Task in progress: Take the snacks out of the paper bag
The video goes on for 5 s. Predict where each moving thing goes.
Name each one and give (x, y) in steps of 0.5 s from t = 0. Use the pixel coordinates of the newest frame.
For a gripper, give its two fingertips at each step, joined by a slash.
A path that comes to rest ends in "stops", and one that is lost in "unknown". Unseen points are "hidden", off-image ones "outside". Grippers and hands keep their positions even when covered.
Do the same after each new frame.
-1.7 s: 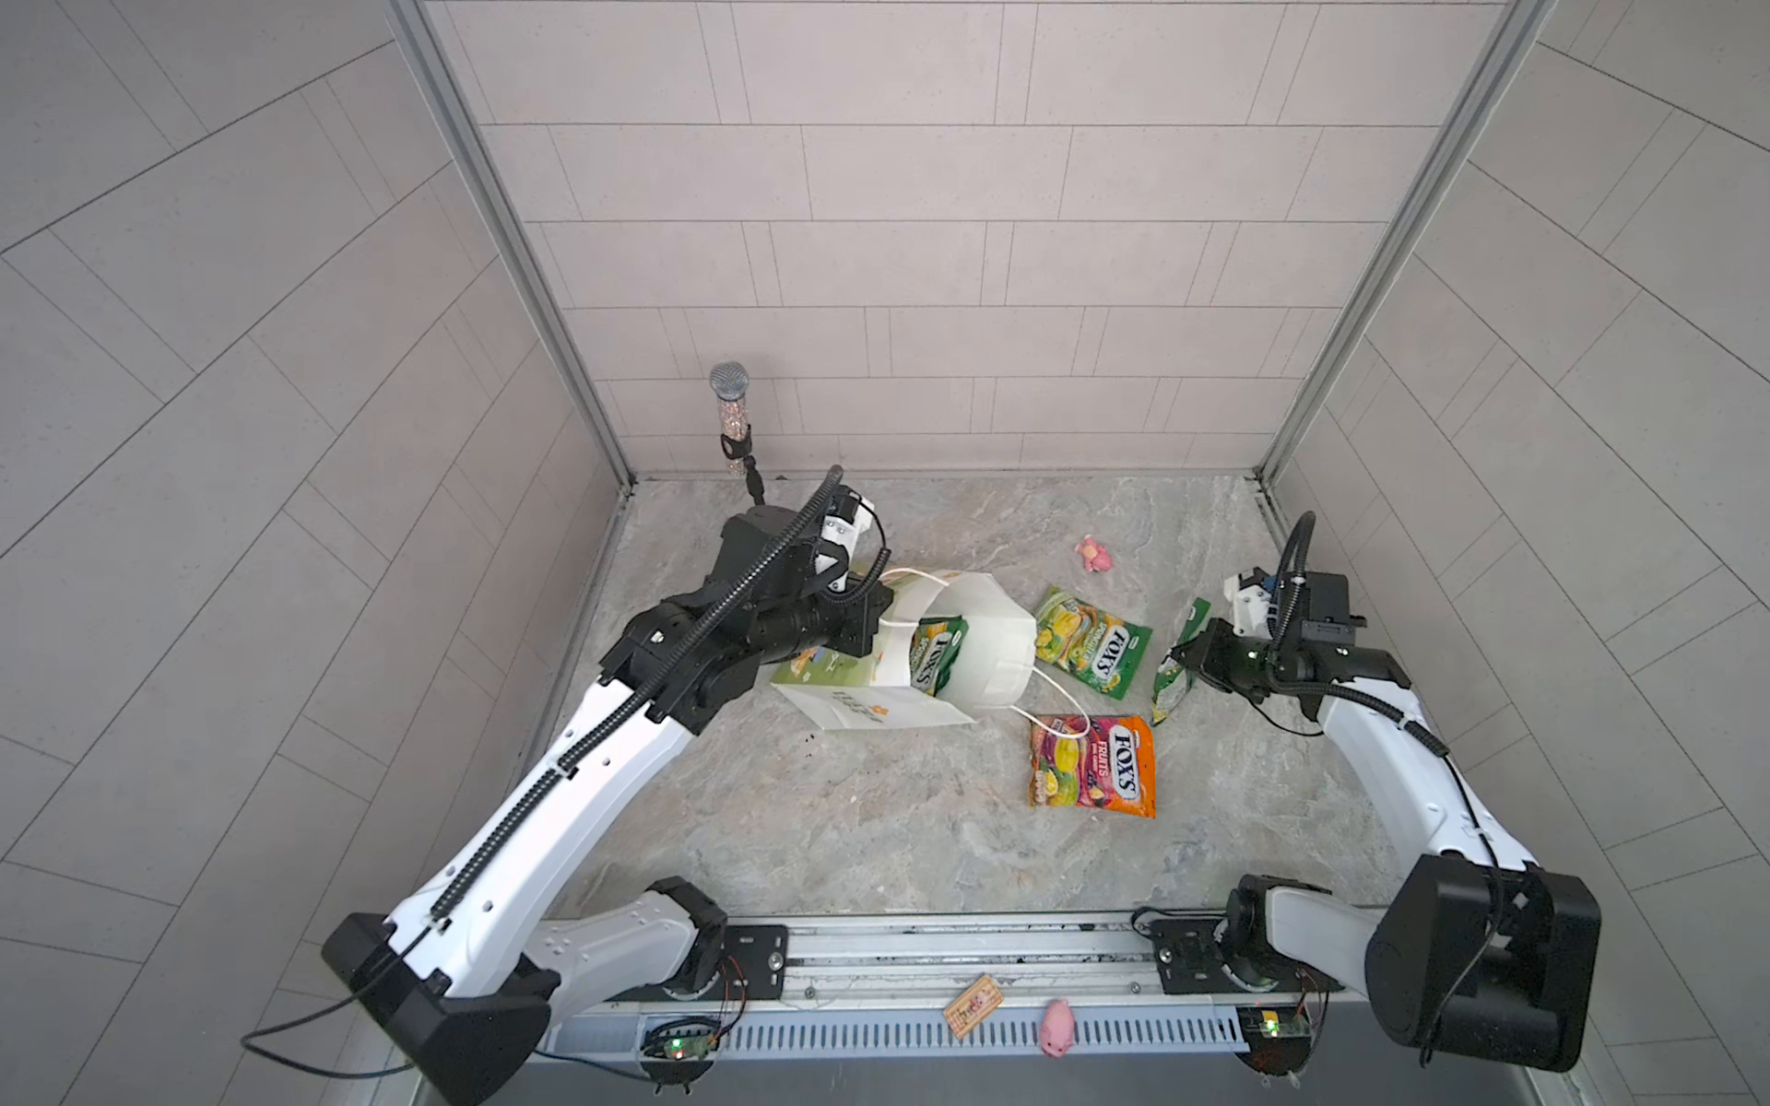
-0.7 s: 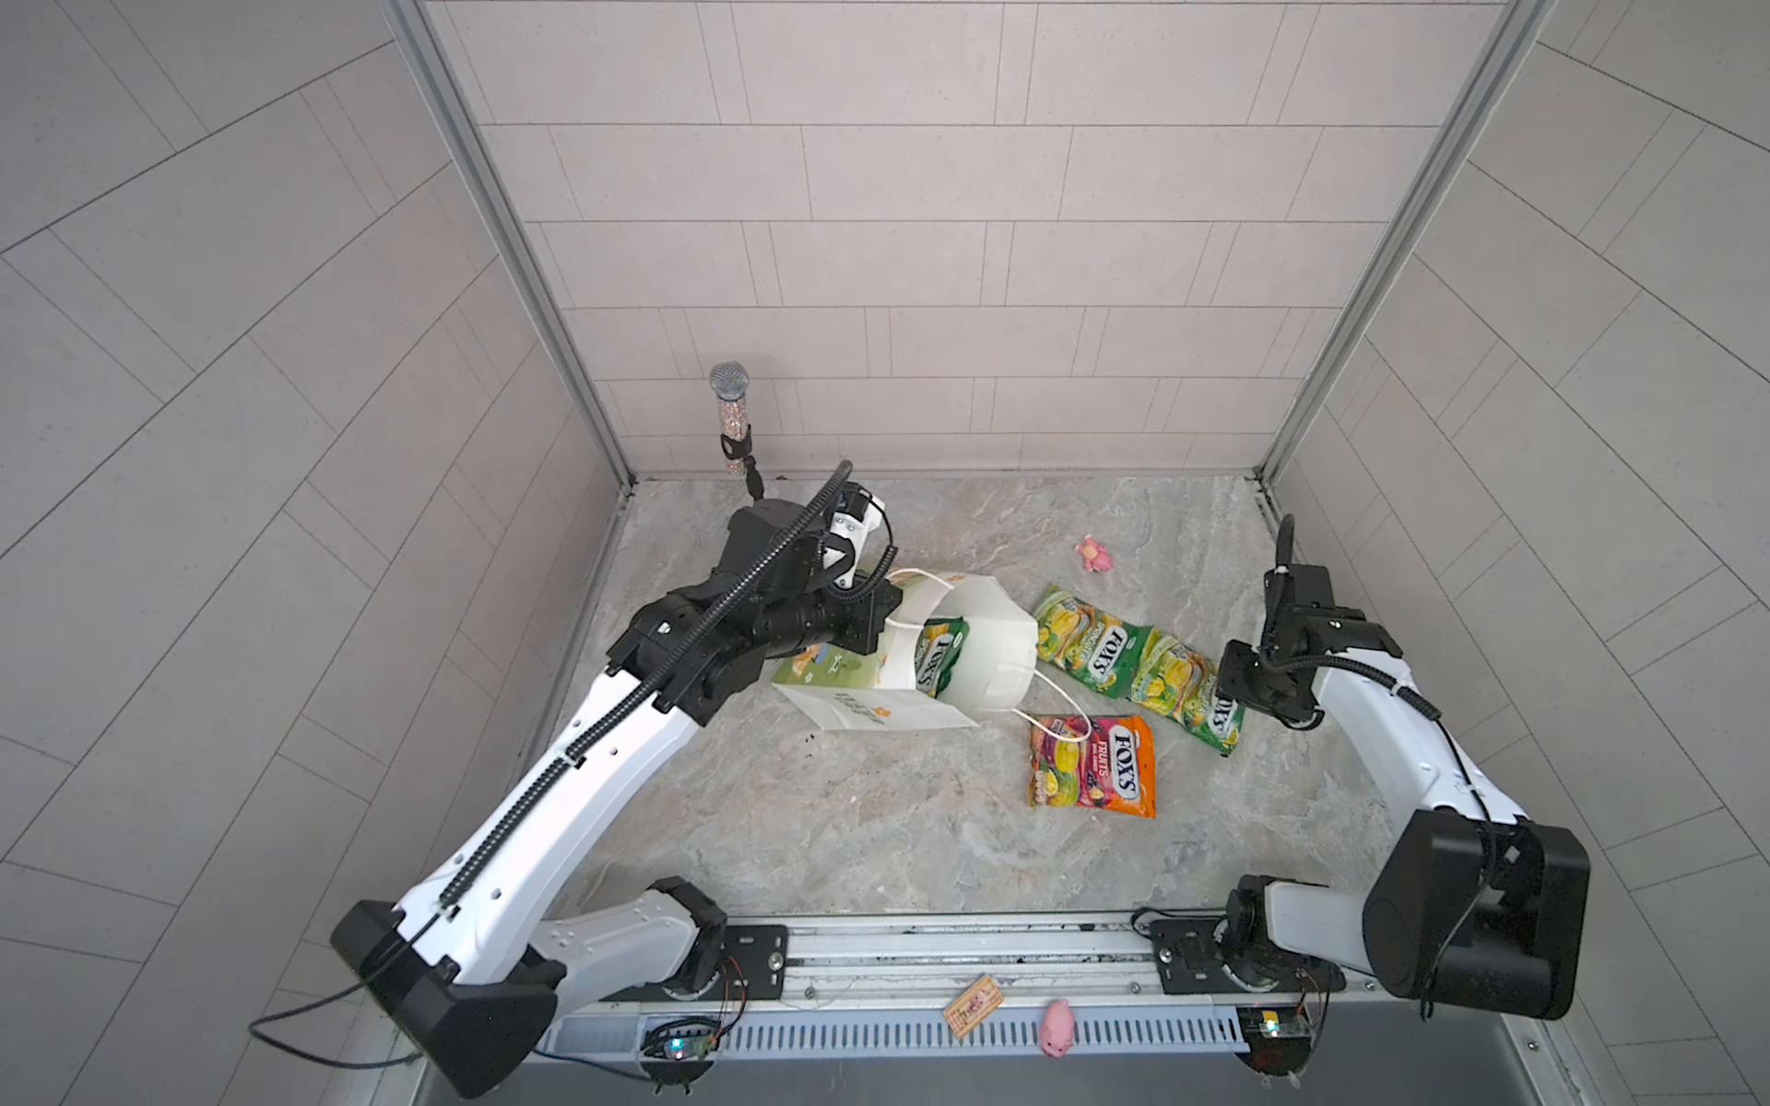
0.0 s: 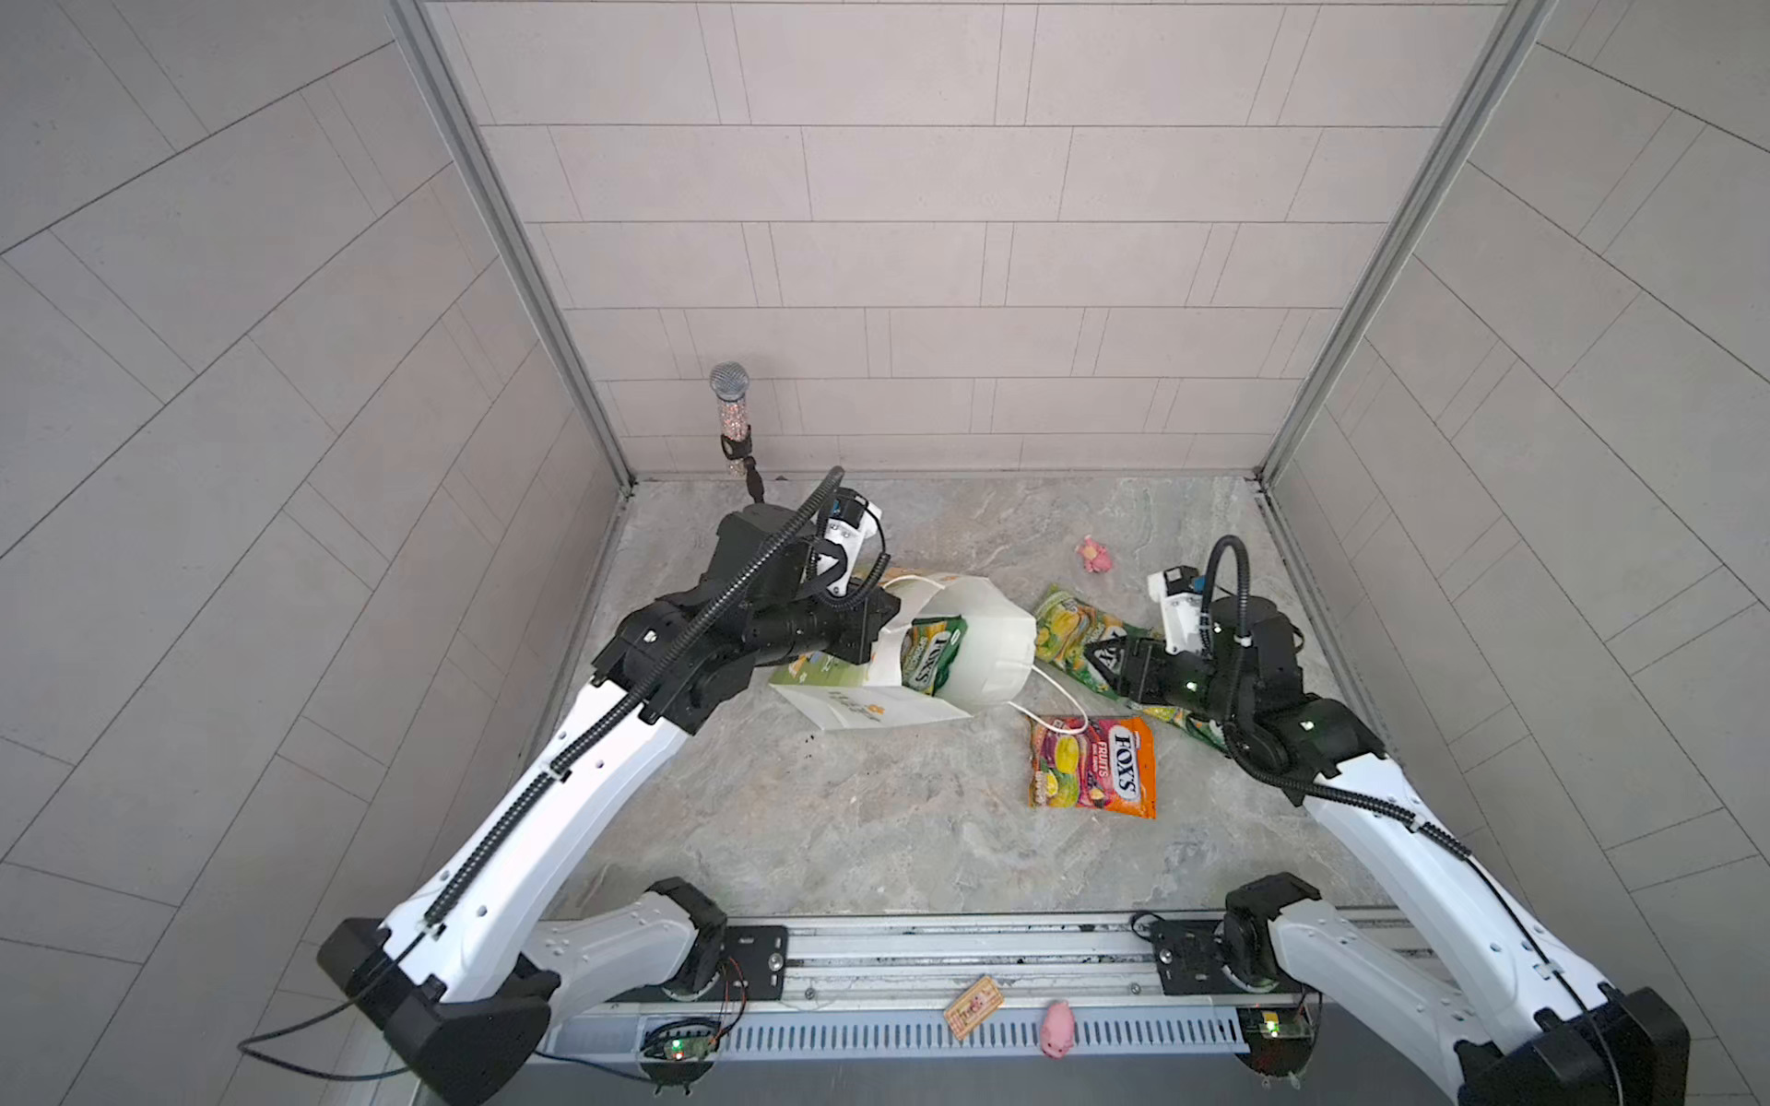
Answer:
green and yellow Fox's candy packet: (921, 655) (918, 668) (916, 679) (920, 686) (924, 691) (924, 691) (923, 687) (920, 683) stops
left gripper: (888, 625)/(888, 617) (889, 630)/(889, 621) (890, 637)/(890, 629) (890, 658)/(890, 650) (890, 674)/(890, 665) (890, 669)/(890, 661) (890, 669)/(890, 661) (890, 670)/(890, 662) (889, 672)/(889, 664) (886, 670)/(886, 662) (881, 654)/(881, 645)
right gripper: (1098, 680)/(1087, 647) (1012, 720)/(998, 690) (946, 752)/(930, 724) (963, 750)/(948, 723) (974, 747)/(961, 718) (960, 733)/(955, 702) (947, 721)/(947, 691) (939, 717)/(947, 686) (928, 710)/(938, 680) (925, 703)/(938, 675) (935, 716)/(936, 695)

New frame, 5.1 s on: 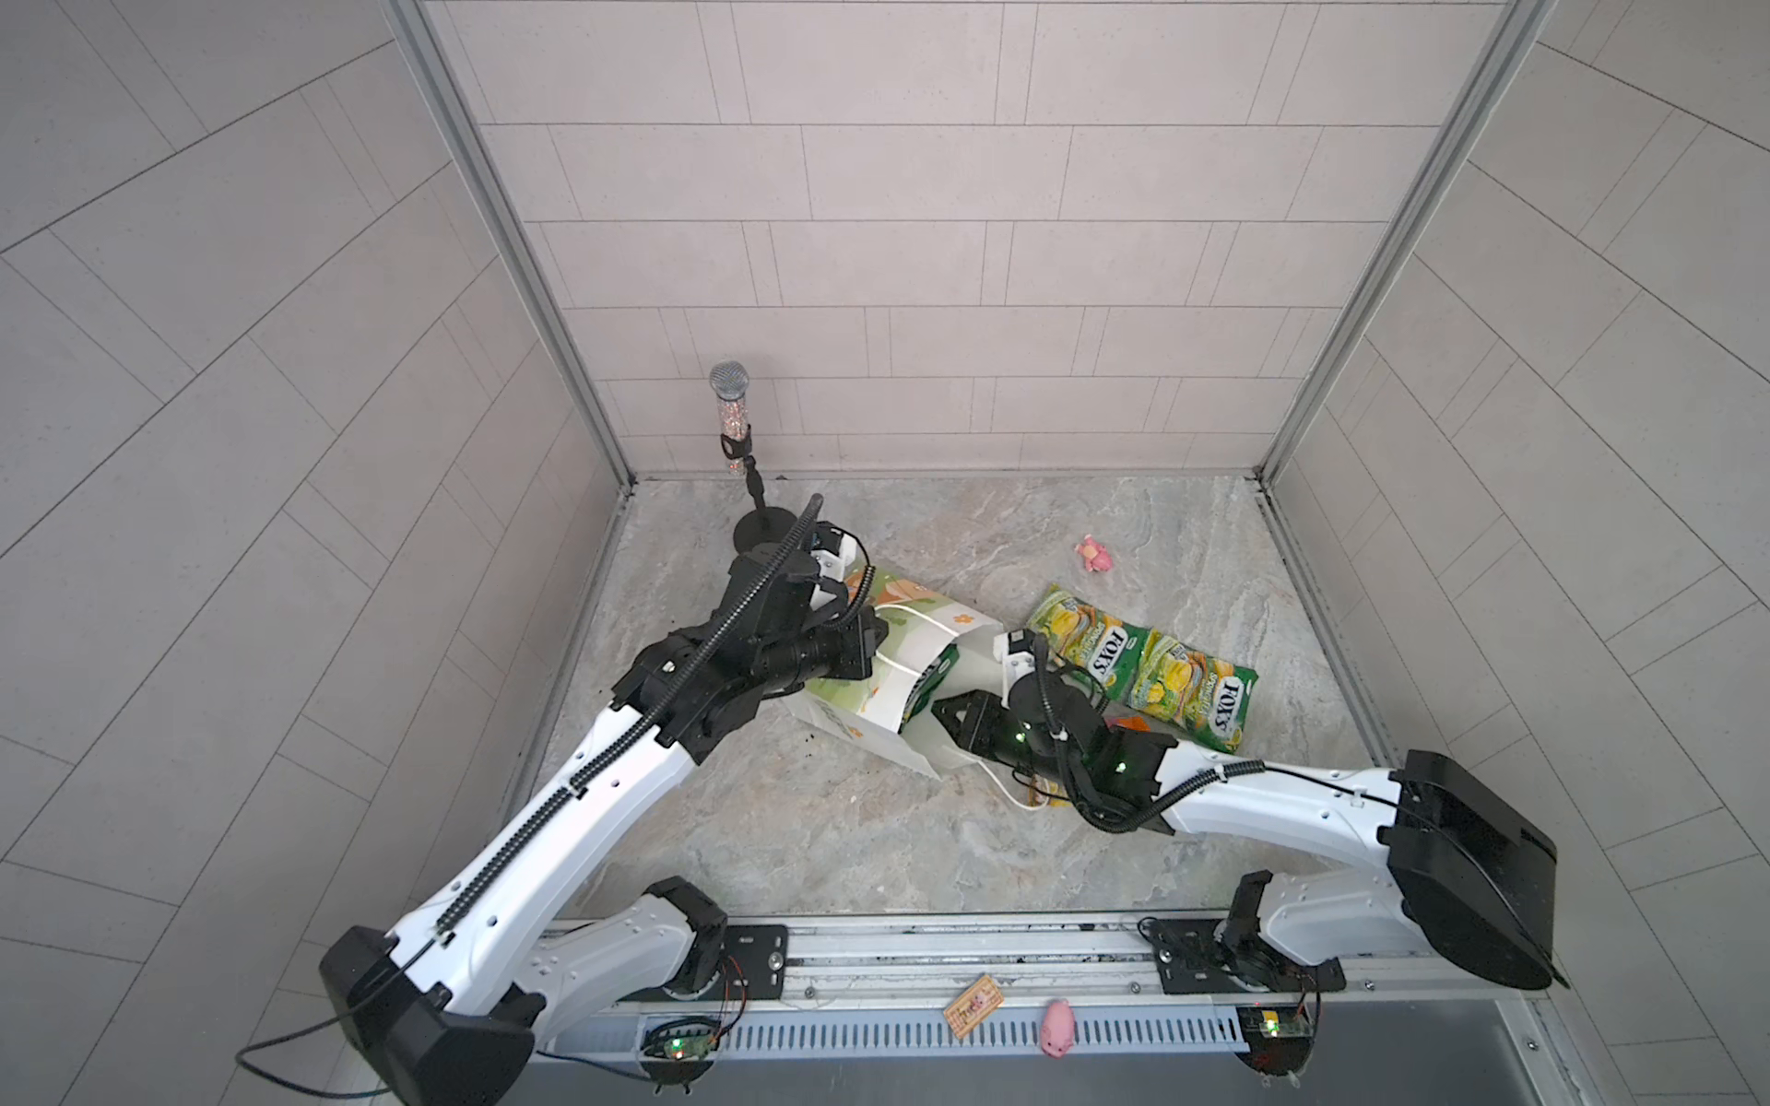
white paper bag: (893, 666) (893, 666) (893, 666) (893, 664) (890, 658) (890, 655) (889, 651) (888, 650) (878, 645) (868, 632) (857, 624)
green and yellow Fox's candy packet: (910, 672) (910, 672) (910, 672) (910, 669) hidden hidden (915, 657) (935, 648) (979, 623) (1043, 598) (1054, 634)
dark green crisp packet: hidden hidden hidden hidden hidden hidden hidden hidden (883, 658) (870, 648) (849, 628)
left gripper: (880, 650)/(880, 641) (882, 647)/(882, 639) (885, 647)/(885, 639) (890, 650)/(890, 641) (893, 650)/(893, 641) (886, 650)/(886, 641) (880, 651)/(880, 643) (873, 653)/(873, 644) (855, 651)/(855, 643) (830, 650)/(830, 641) (808, 646)/(808, 638)
right gripper: (938, 719)/(935, 700) (917, 719)/(923, 697) (913, 711)/(924, 688) (913, 694)/(924, 672) (913, 675)/(921, 658) (925, 663)/(930, 651) (937, 649)/(940, 641) (957, 634)/(960, 625) (996, 602)/(999, 594) (1055, 575)/(1057, 567) (1063, 616)/(1066, 607)

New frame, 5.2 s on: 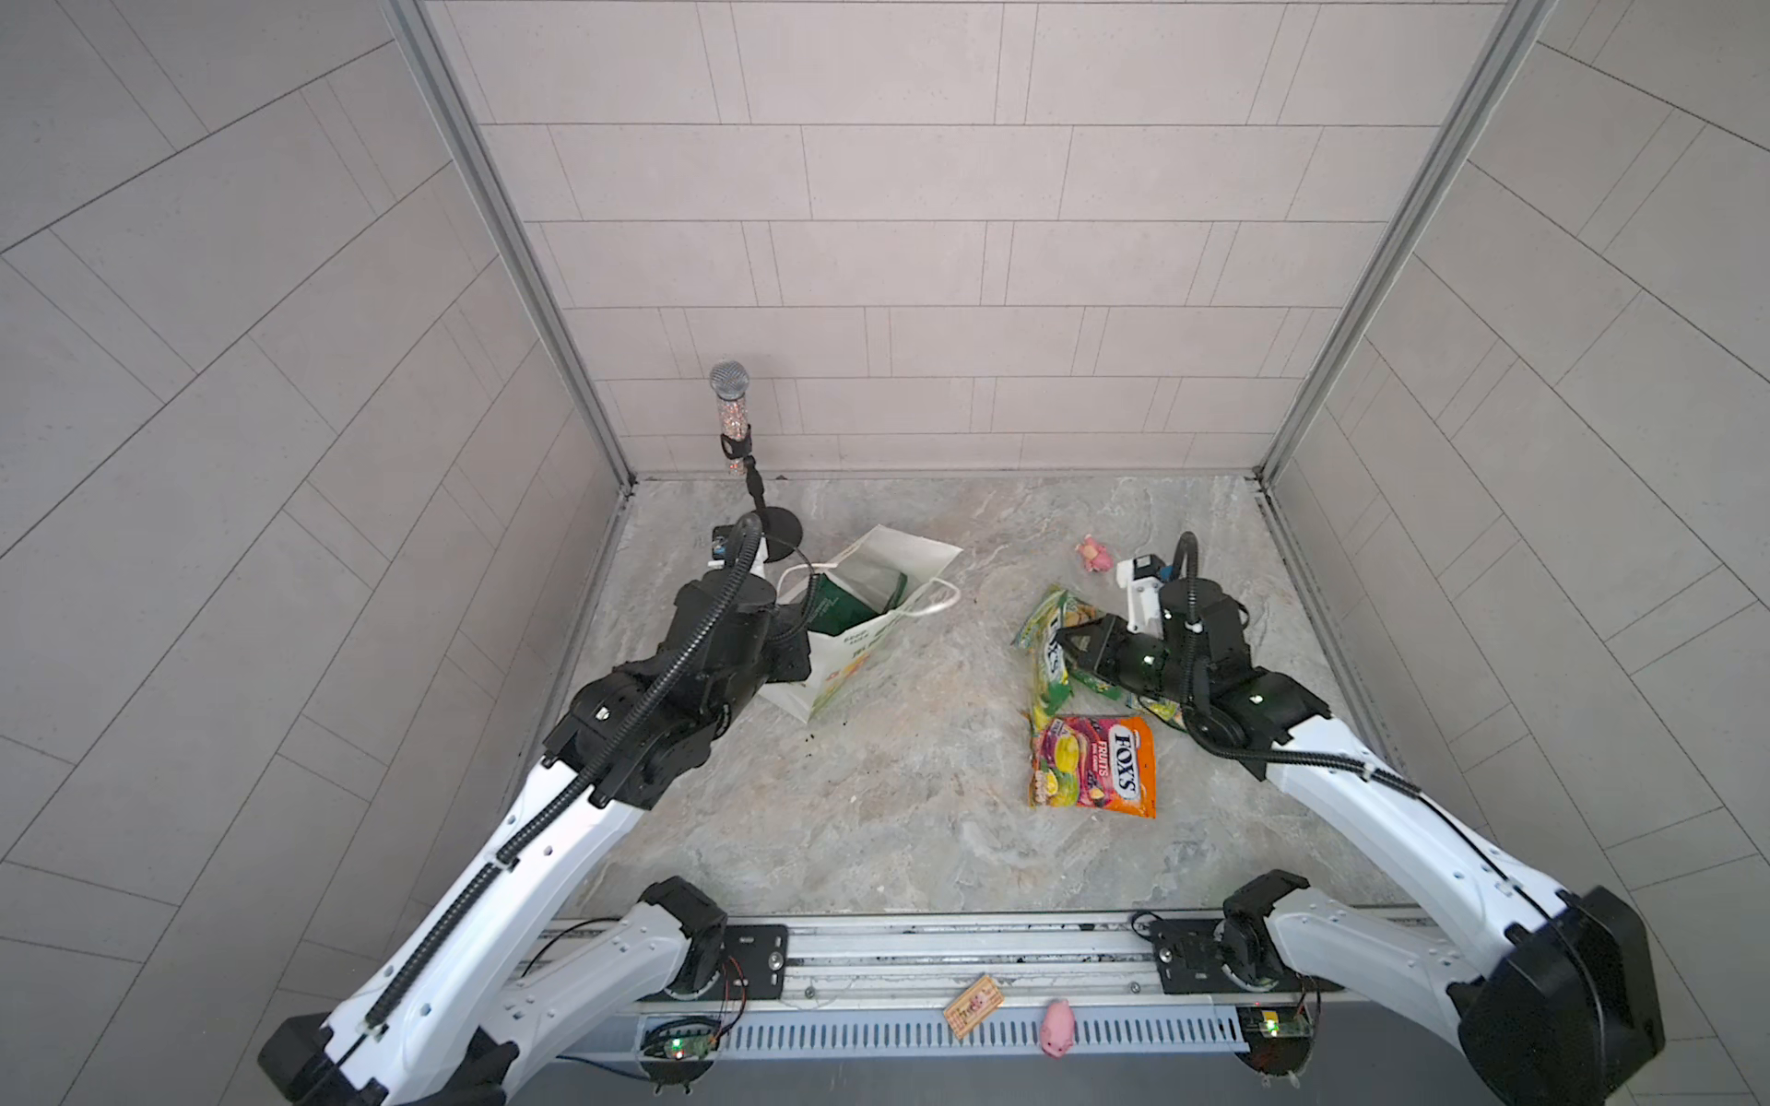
white paper bag: (852, 622) (852, 623) (855, 625) (860, 627) (874, 634) (897, 651) stops
green and yellow Fox's candy packet: (1048, 655) (957, 702) (924, 731) (946, 719) stops
dark green crisp packet: (841, 619) (841, 620) (845, 623) (853, 630) (865, 641) (881, 657) (885, 658) hidden hidden hidden hidden
left gripper: (802, 644)/(802, 636) (803, 645)/(803, 636) (809, 647)/(809, 639) (823, 651)/(823, 643) (856, 655)/(856, 647) (917, 663)/(917, 655) (919, 661)/(919, 653) (921, 668)/(921, 660) (921, 672)/(921, 664) (919, 666)/(919, 658) (916, 656)/(916, 648)
right gripper: (1057, 639)/(1059, 630) (972, 675)/(975, 667) (968, 712)/(970, 702) (1010, 698)/(1004, 676) (1037, 672)/(1026, 647) (1019, 641)/(1010, 624) (962, 677)/(957, 661) (960, 700)/(955, 682) (975, 697)/(972, 677) (960, 694)/(958, 674) (930, 696)/(936, 674)

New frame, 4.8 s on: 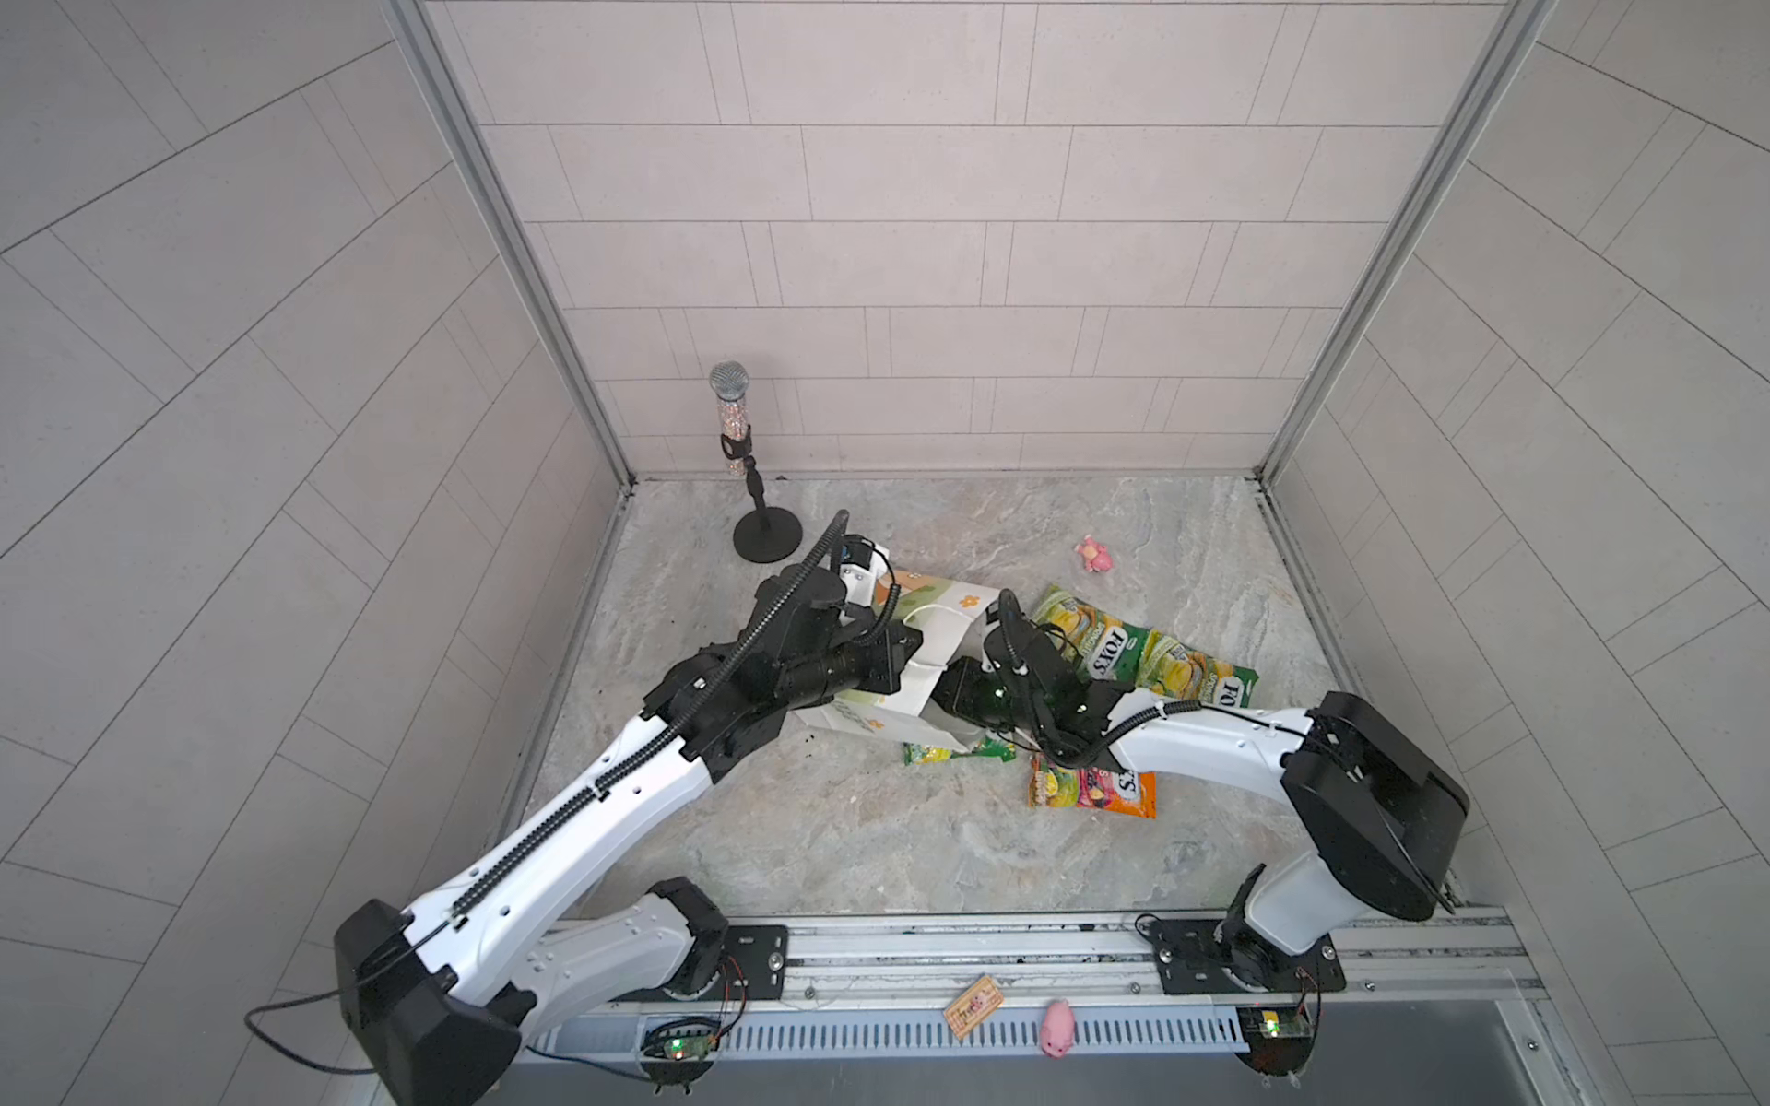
white paper bag: (904, 658) (902, 655) (902, 655) (902, 655) (902, 655) (908, 649) (919, 647) (925, 649) (949, 639) (909, 626) (852, 614)
dark green crisp packet: hidden hidden hidden hidden hidden (907, 658) (927, 656) (945, 651) (962, 630) (921, 597) (866, 563)
left gripper: (915, 655)/(915, 647) (918, 658)/(918, 650) (918, 661)/(918, 653) (920, 663)/(920, 655) (917, 664)/(917, 655) (896, 670)/(896, 662) (888, 672)/(888, 664) (888, 667)/(888, 659) (877, 658)/(877, 649) (845, 634)/(845, 626) (809, 608)/(809, 600)
right gripper: (932, 700)/(938, 677) (926, 688)/(932, 666) (926, 688)/(932, 666) (915, 684)/(921, 666) (910, 679)/(914, 666) (928, 655)/(930, 647) (952, 641)/(955, 633) (972, 634)/(975, 626) (985, 582)/(988, 574) (934, 550)/(936, 541) (868, 525)/(868, 517)

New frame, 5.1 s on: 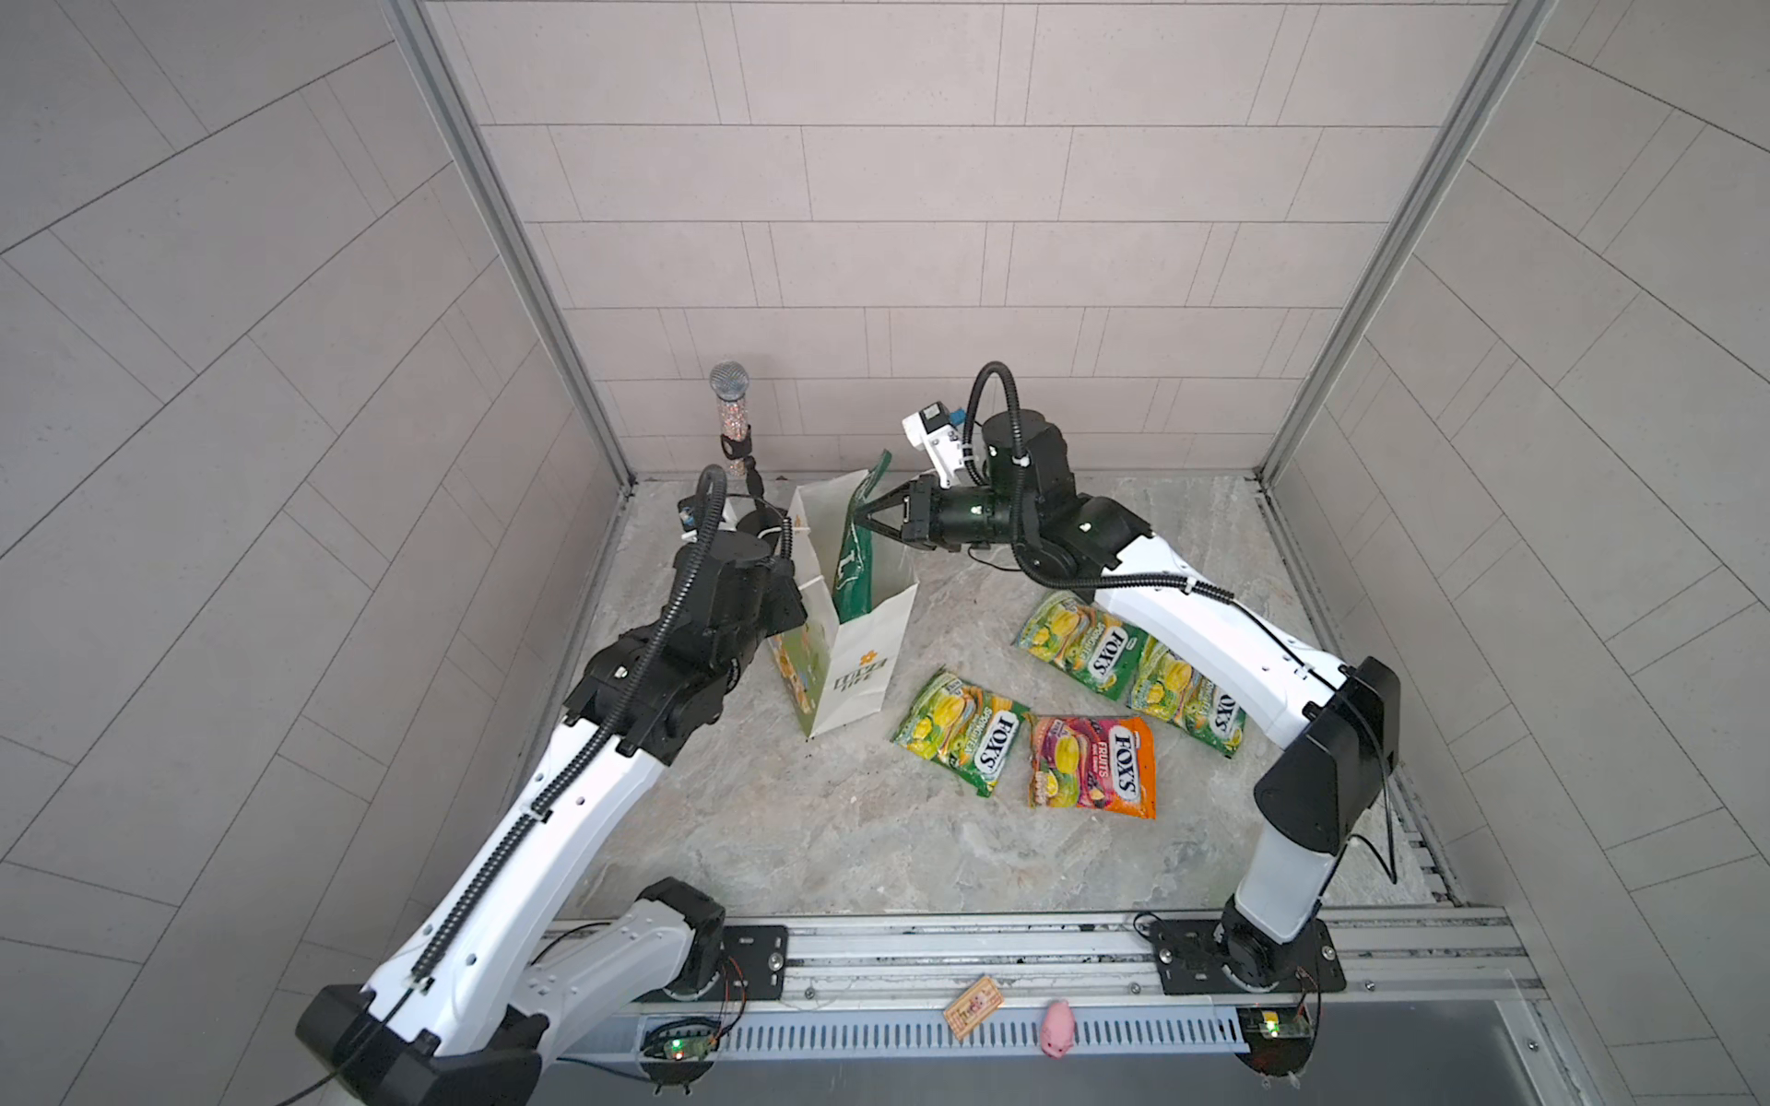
white paper bag: (841, 608) (838, 603) (827, 608) (811, 614) (804, 617) (805, 617) (804, 617) (802, 617) (793, 619) stops
dark green crisp packet: (855, 550) (844, 498) (888, 442) (973, 435) (970, 481) (888, 523) (917, 539) (950, 551) (961, 555) stops
left gripper: (802, 600)/(802, 592) (791, 606)/(791, 597) (772, 622)/(772, 614) (759, 631)/(759, 623) (752, 638)/(752, 630) (752, 641)/(752, 633) (751, 641)/(751, 633) (750, 641)/(750, 633) (752, 641)/(749, 631) (751, 633)/(741, 591) (719, 600)/(716, 536)
right gripper: (852, 517)/(852, 509) (832, 440)/(832, 431) (915, 346)/(918, 335) (989, 356)/(992, 347) (973, 420)/(976, 412) (902, 478)/(904, 470) (954, 497)/(956, 489) (1008, 507)/(1008, 499) (1024, 513)/(1024, 500) (1029, 528)/(1028, 499) (1055, 530)/(1052, 487)

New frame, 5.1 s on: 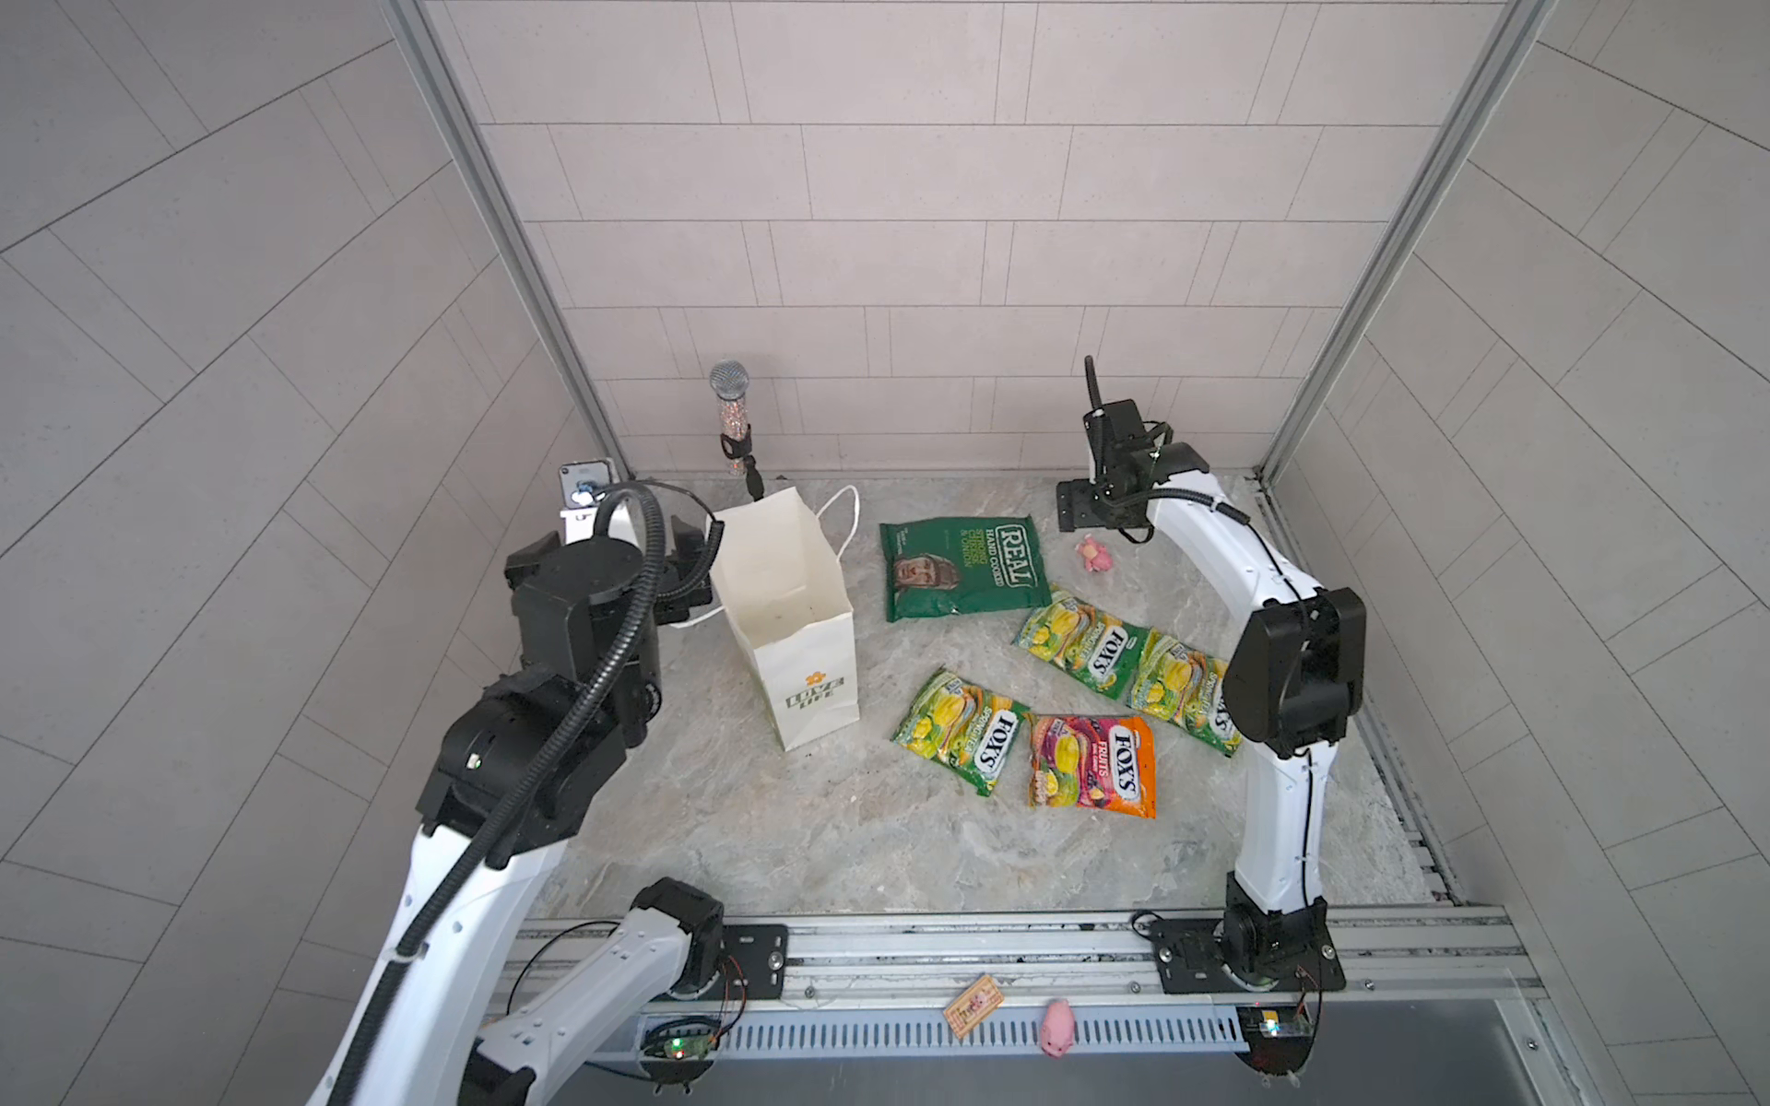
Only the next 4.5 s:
left gripper: (711, 592)/(711, 528) (456, 608)/(431, 553) (495, 694)/(459, 661) (581, 699)/(550, 668) (721, 660)/(689, 626) (750, 673)/(731, 634) stops
right gripper: (1062, 528)/(1059, 484) (1142, 545)/(1142, 500) (1222, 600)/(1234, 556) (1210, 642)/(1216, 597) (1185, 663)/(1193, 625) (1172, 662)/(1177, 623) (1161, 666)/(1169, 625) (1136, 666)/(1144, 625) stops

